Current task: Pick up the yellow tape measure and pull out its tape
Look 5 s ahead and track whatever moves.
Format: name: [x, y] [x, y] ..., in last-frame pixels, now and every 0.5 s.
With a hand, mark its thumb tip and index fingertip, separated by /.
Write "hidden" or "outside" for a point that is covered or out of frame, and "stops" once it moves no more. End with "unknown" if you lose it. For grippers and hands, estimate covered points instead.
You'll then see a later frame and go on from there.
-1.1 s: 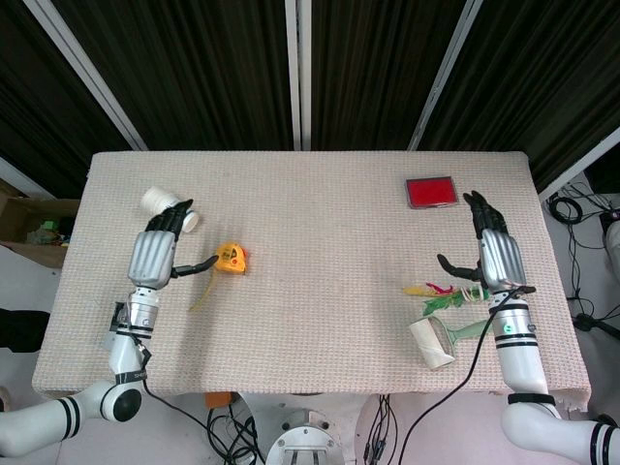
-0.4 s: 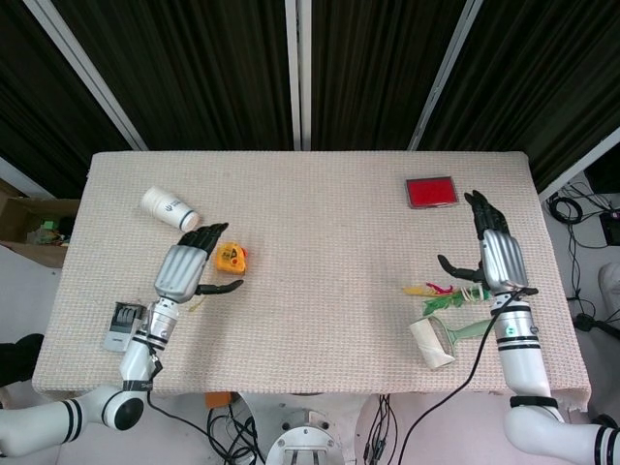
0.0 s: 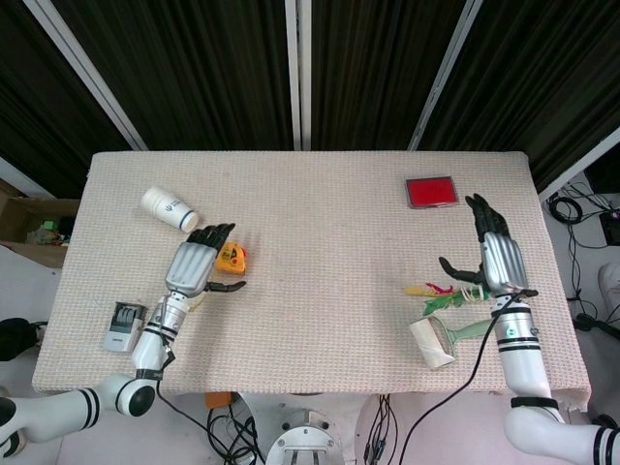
yellow tape measure: [230, 259] [230, 259] [230, 259] [230, 259] [230, 259] [234, 256] [244, 248] [280, 235] [300, 230] stops
left robot hand: [245, 282]/[234, 224] [222, 280]/[234, 227] [222, 273]/[238, 231] [224, 273]/[240, 236] [225, 272]/[240, 239] [229, 270]/[240, 238] [242, 264]/[247, 230] [282, 252]/[280, 217] [303, 245]/[297, 211] [307, 242]/[299, 209] [307, 241]/[299, 208]
right robot hand: [440, 258]/[466, 197] [440, 260]/[466, 199] [437, 262]/[462, 201] [443, 263]/[467, 204] [444, 263]/[468, 205] [439, 263]/[461, 207] [428, 265]/[448, 210] [367, 254]/[376, 194] [328, 241]/[332, 202] [318, 235]/[322, 212] [317, 230]/[320, 216]

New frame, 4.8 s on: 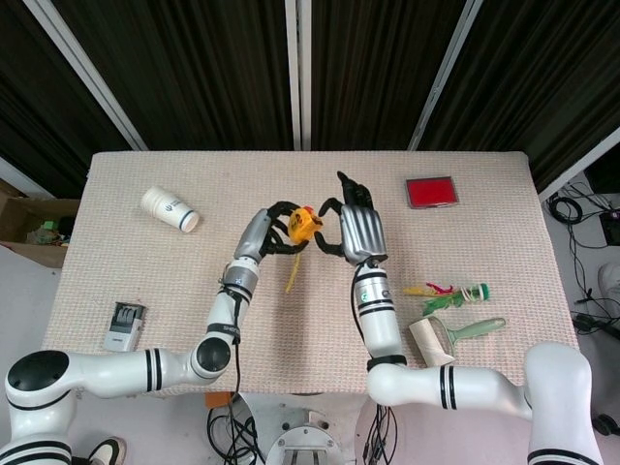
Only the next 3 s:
yellow tape measure: [303, 226] [301, 227] [302, 229] [302, 229] [291, 232] [272, 243] [251, 257]
left robot hand: [308, 241]/[300, 208] [306, 242]/[299, 209] [308, 243]/[300, 210] [307, 243]/[299, 210] [293, 247]/[286, 215] [270, 259]/[265, 228] [248, 274]/[244, 243]
right robot hand: [316, 232]/[320, 215] [317, 228]/[320, 218] [313, 227]/[316, 222] [313, 224]/[315, 220] [323, 217]/[325, 211] [349, 200]/[352, 195] [385, 180]/[389, 175]

